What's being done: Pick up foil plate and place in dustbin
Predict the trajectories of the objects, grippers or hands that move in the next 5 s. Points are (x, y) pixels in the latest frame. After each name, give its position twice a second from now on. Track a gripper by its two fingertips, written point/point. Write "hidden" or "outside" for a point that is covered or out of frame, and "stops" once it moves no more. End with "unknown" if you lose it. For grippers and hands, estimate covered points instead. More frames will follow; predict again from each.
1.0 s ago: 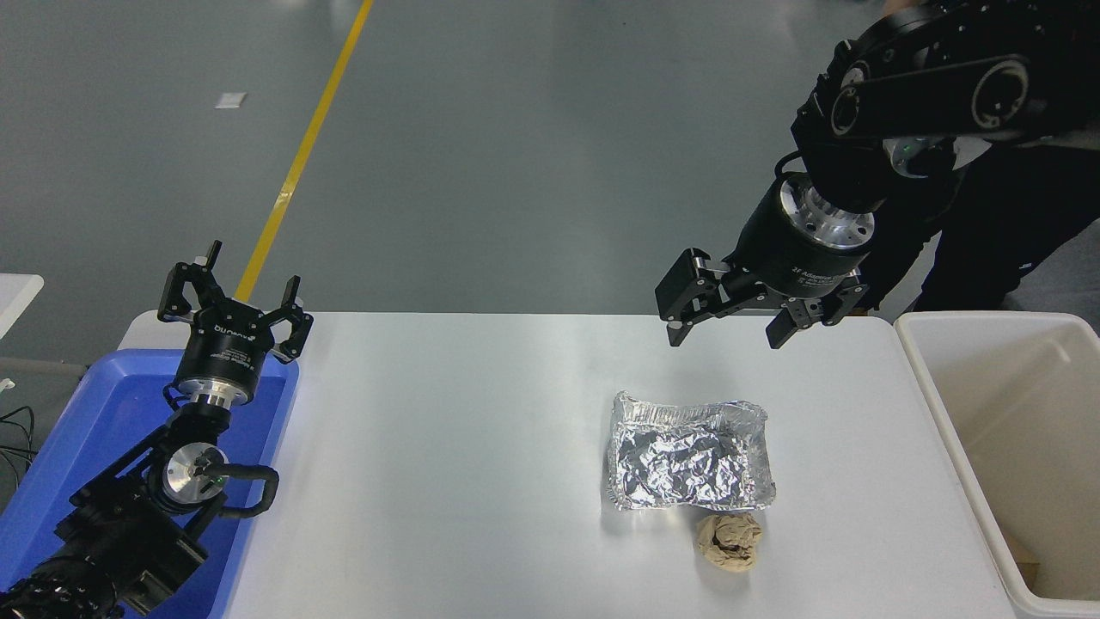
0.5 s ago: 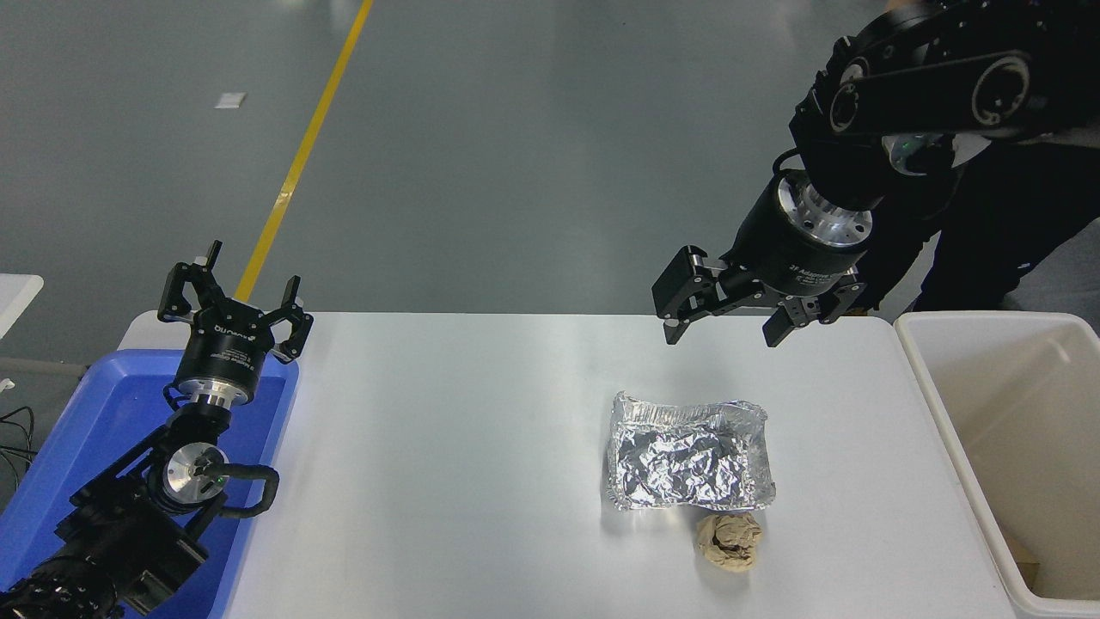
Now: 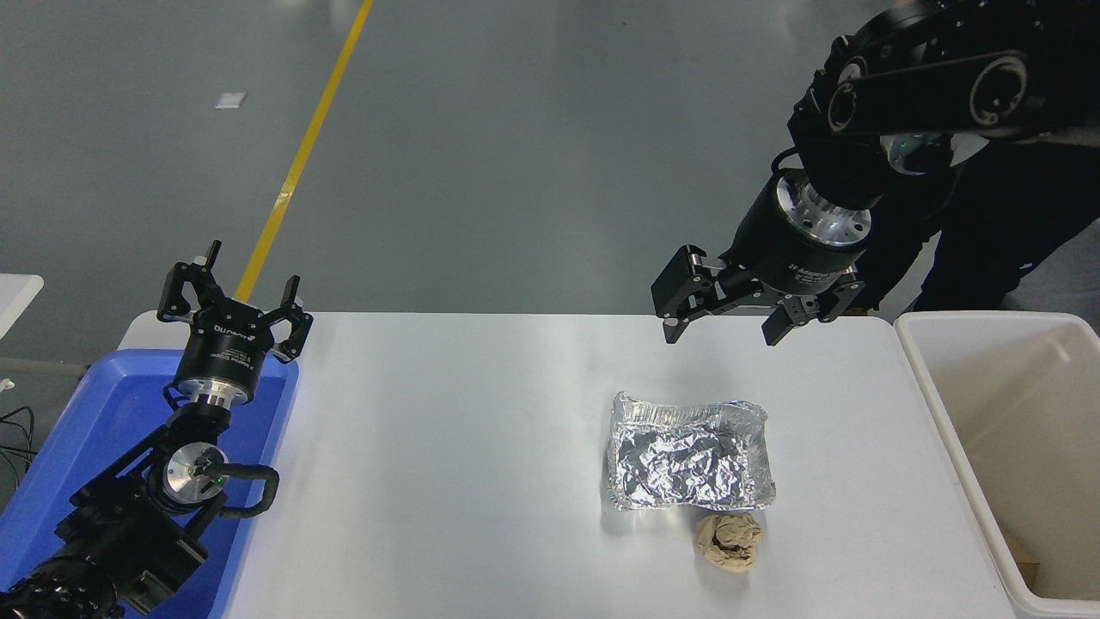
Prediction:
aluminium foil plate: (689, 456) (689, 456) (689, 456) (689, 456) (689, 456) (689, 456) (689, 456) (689, 456) (689, 457) (684, 449) (706, 368)
robot's right gripper: (676, 332)/(768, 335) (676, 325)/(767, 327) (678, 321)/(769, 324) (690, 317)/(779, 324) (744, 365)/(827, 365) (740, 404)/(812, 403) (744, 442)/(800, 443) (745, 453)/(799, 454) (759, 465)/(759, 465) (755, 447)/(755, 447) (776, 371)/(776, 371)

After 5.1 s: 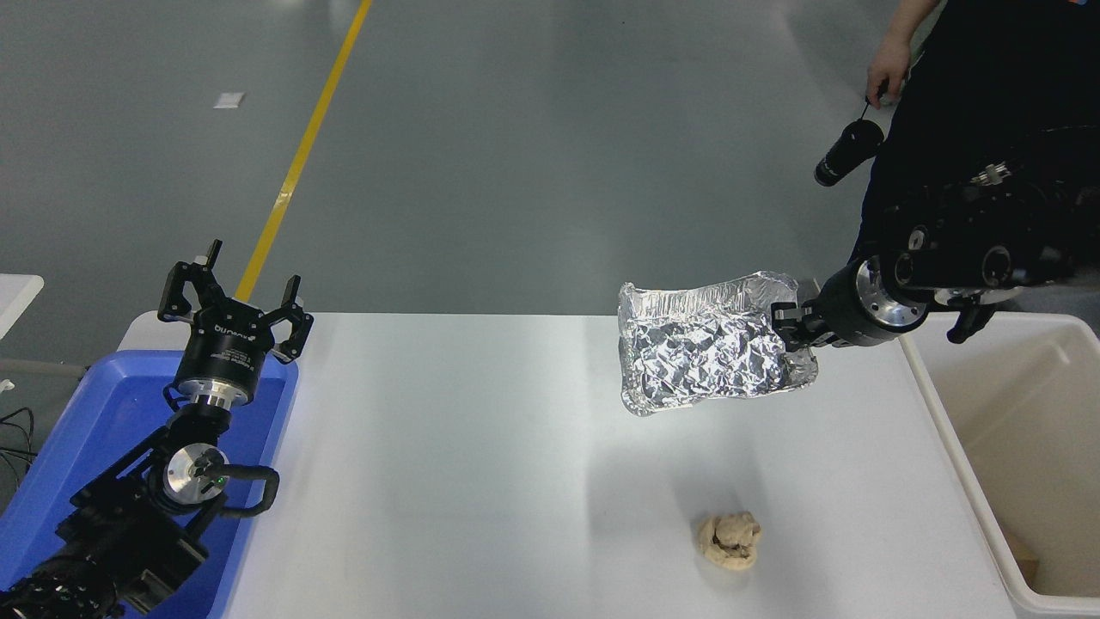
aluminium foil plate: (713, 344) (720, 250) (741, 216) (836, 196) (965, 228) (1040, 306) (1066, 363) (1059, 434) (1017, 550) hidden hidden
robot's right gripper: (792, 349)/(792, 349) (816, 248)/(816, 248) (821, 223)/(821, 223) (923, 195)/(923, 195) (1065, 249)/(1065, 249) outside outside outside outside (965, 188)/(1013, 240) (770, 134)/(832, 168)

